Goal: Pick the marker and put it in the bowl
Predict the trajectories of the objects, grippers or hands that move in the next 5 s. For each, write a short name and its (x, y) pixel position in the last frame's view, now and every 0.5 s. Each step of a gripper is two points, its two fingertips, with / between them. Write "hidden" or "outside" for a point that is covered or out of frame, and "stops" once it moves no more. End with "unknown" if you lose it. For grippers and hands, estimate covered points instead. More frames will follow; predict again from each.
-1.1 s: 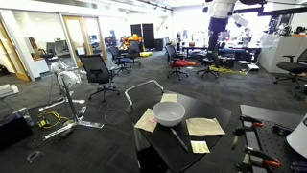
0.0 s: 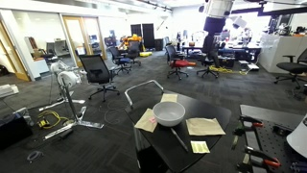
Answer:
gripper: (204, 54)/(202, 60) (203, 65)/(198, 71) (208, 81)/(197, 87) (206, 102)/(191, 109) (204, 116)/(187, 122) (198, 122)/(182, 130) (193, 123)/(178, 131) (192, 121)/(177, 129) (190, 124)/(175, 132) (191, 131)/(175, 139) (188, 134)/(173, 142)

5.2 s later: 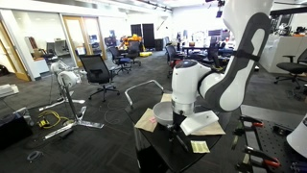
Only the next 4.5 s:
gray marker: (179, 139) (178, 140) (175, 142) (168, 125) (162, 109) (165, 100) (169, 103) (169, 110) (168, 113) (168, 113)
gripper: (187, 135)/(172, 143) (180, 140)/(173, 143) (175, 141)/(172, 143) (166, 129)/(163, 130) (161, 106)/(158, 107) (165, 99)/(163, 99) (170, 103)/(168, 104) (172, 106)/(166, 108) (173, 97)/(160, 101) (173, 81)/(159, 82)

